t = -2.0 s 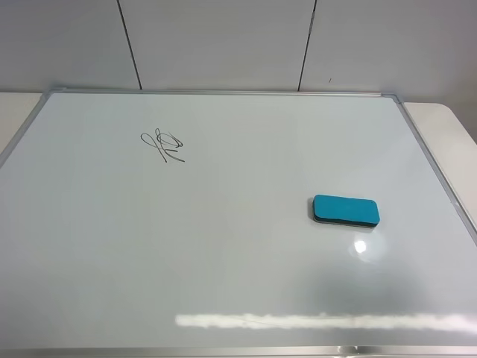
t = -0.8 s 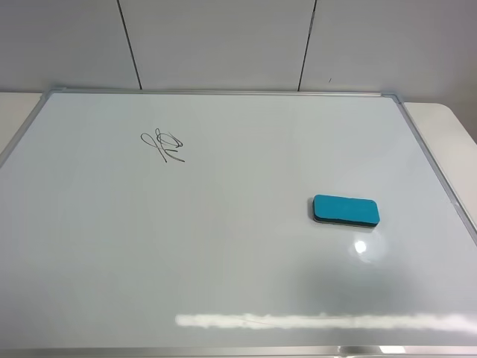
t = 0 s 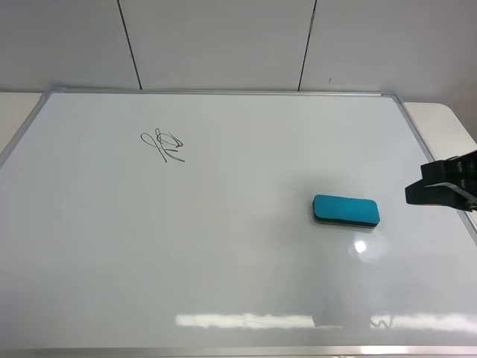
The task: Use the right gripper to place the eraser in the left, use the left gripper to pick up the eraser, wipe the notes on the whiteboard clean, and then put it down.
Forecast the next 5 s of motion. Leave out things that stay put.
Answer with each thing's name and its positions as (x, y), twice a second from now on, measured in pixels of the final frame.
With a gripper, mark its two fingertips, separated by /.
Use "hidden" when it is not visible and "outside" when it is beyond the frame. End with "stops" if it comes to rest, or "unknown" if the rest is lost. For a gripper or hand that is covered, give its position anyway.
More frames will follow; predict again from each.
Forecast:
blue whiteboard eraser: (346, 210) (346, 210) (346, 210) (346, 210) (342, 206) (303, 205) (226, 202) (163, 203) (120, 207) (102, 209) (102, 209)
right gripper: (407, 203)/(405, 189) (382, 198)/(379, 184) (374, 205)/(372, 184) (362, 215)/(361, 190) (354, 214)/(354, 195) (314, 216)/(311, 193) (237, 210)/(234, 189) (175, 209)/(170, 189) (130, 213)/(123, 192) (109, 213)/(99, 187) (70, 149)/(61, 134)

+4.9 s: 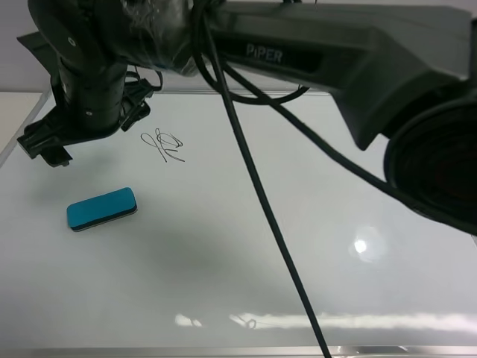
right gripper: (66, 165)/(57, 148) (91, 65)/(81, 55) outside outside outside outside outside outside outside outside outside

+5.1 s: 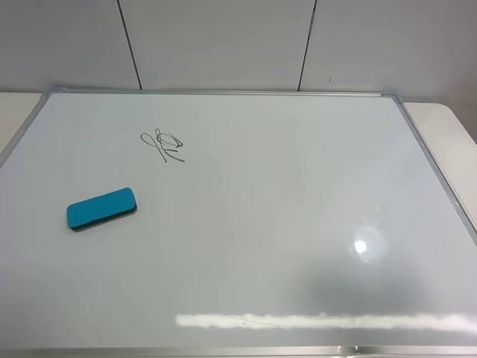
left gripper: outside outside outside (20, 219)/(0, 158) (47, 220)/(28, 163) (78, 227)/(62, 176) (93, 233)/(78, 183) (100, 236)/(88, 186) (103, 235)/(91, 185) (102, 229)/(92, 191) (100, 222)/(92, 197)

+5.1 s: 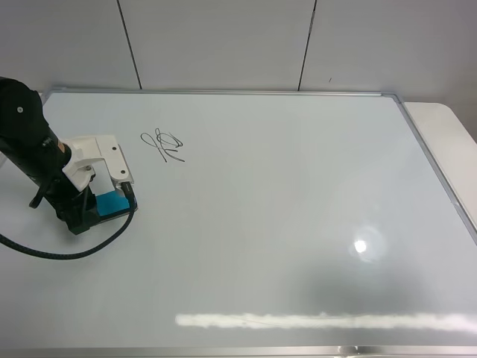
blue whiteboard eraser: (103, 207) (104, 182) (113, 147) (126, 131) (138, 134) (170, 143) (200, 153) (171, 139) (125, 128) (154, 138) (188, 150)
left gripper: (100, 221)/(92, 198) (105, 194)/(94, 174) (118, 157)/(104, 141) (133, 140)/(117, 127) (144, 143)/(129, 129) (176, 152)/(160, 139) (206, 162)/(190, 149) (177, 148)/(161, 135) (130, 137)/(115, 124) (160, 147)/(144, 134) (194, 159)/(179, 146)

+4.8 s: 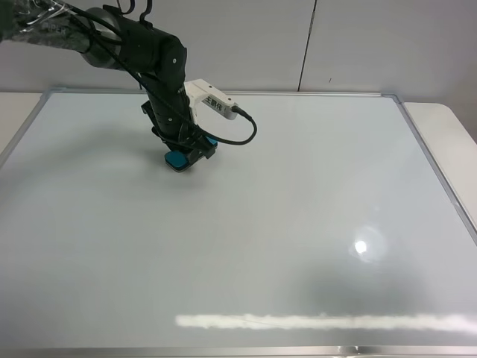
blue whiteboard eraser: (191, 152) (183, 146) (139, 122) (163, 133) (187, 144) (183, 154) (141, 145) (103, 160) (68, 180) (43, 197) (45, 203)
left gripper: (197, 160)/(181, 148) (189, 155)/(173, 142) (145, 132)/(130, 119) (169, 143)/(154, 130) (193, 154)/(178, 141) (188, 164)/(172, 150) (149, 155)/(131, 142) (113, 171)/(92, 159) (79, 192)/(55, 182) (55, 209)/(29, 201) (59, 215)/(28, 208)

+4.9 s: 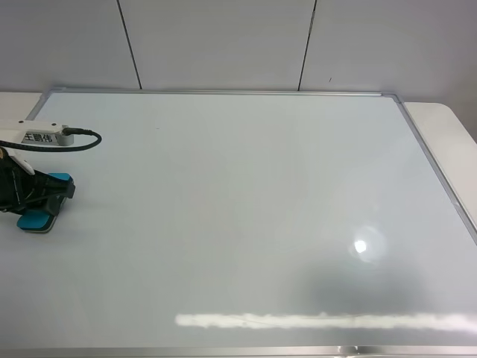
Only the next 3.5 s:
left gripper: (56, 215)/(31, 207) (69, 217)/(16, 214) (75, 217)/(10, 218) (55, 196)/(4, 196) outside outside outside outside

